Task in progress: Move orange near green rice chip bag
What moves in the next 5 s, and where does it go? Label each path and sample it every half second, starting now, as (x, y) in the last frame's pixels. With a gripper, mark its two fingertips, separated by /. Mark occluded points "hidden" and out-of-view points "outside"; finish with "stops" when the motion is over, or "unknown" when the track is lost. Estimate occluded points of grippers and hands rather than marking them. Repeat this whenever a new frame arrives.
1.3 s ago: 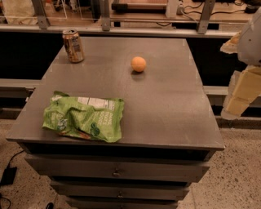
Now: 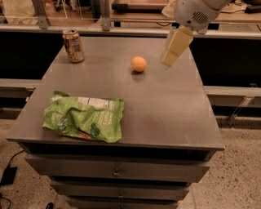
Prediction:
orange: (138, 64) (138, 64) (138, 64) (138, 64) (138, 64) (138, 64) (138, 64) (137, 64) (135, 62) (126, 62) (122, 70)
robot gripper with yellow fingers: (165, 67)/(163, 12) (157, 67)/(159, 15) (146, 67)/(155, 21) (137, 68)/(152, 30) (133, 75)/(152, 42) (129, 76)/(147, 47) (128, 75)/(141, 53) (128, 71)/(133, 58) (126, 68)/(129, 58) (118, 69)/(121, 58) (114, 78)/(116, 64)

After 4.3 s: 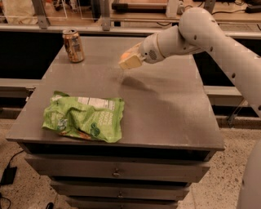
orange: (128, 60) (123, 68) (124, 72) (127, 78) (128, 89) (127, 90) (127, 92) (128, 92) (127, 95) (128, 96) (128, 97)
robot gripper with yellow fingers: (120, 66)/(123, 56) (115, 75)/(118, 62) (117, 80)/(119, 66) (120, 86)/(122, 71) (121, 97)/(123, 81) (119, 99)/(121, 83) (120, 100)/(121, 84) (121, 101)/(120, 85) (125, 109)/(121, 79) (129, 116)/(124, 71) (139, 115)/(135, 69)

